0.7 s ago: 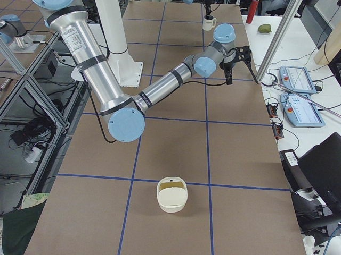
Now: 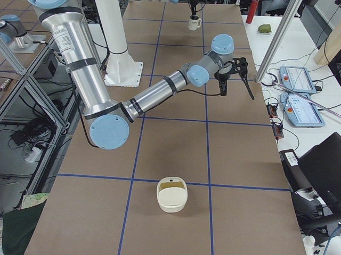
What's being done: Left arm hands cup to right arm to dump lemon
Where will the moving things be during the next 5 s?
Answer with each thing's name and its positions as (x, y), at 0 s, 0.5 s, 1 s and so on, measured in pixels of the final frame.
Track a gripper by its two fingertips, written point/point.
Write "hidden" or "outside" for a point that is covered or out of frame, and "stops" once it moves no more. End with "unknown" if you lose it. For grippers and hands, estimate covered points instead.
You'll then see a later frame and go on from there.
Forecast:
white mug: (194, 23) (191, 26) (187, 29) stops
robot's left gripper: (192, 20)/(192, 20) (187, 24)/(187, 24) (185, 26)/(185, 26) (184, 26)/(185, 27) (185, 21)/(185, 26) (191, 13)/(190, 18) (194, 3)/(192, 8) outside/(190, 2) stops
robot's right gripper: (222, 80)/(223, 95) (220, 81)/(221, 96) (220, 81)/(221, 96) (220, 82)/(221, 97) (219, 87)/(221, 101) (215, 106)/(220, 121) (199, 135)/(205, 152) (188, 149)/(193, 167) (181, 161)/(184, 179) (185, 158)/(187, 177) (188, 157)/(189, 176)

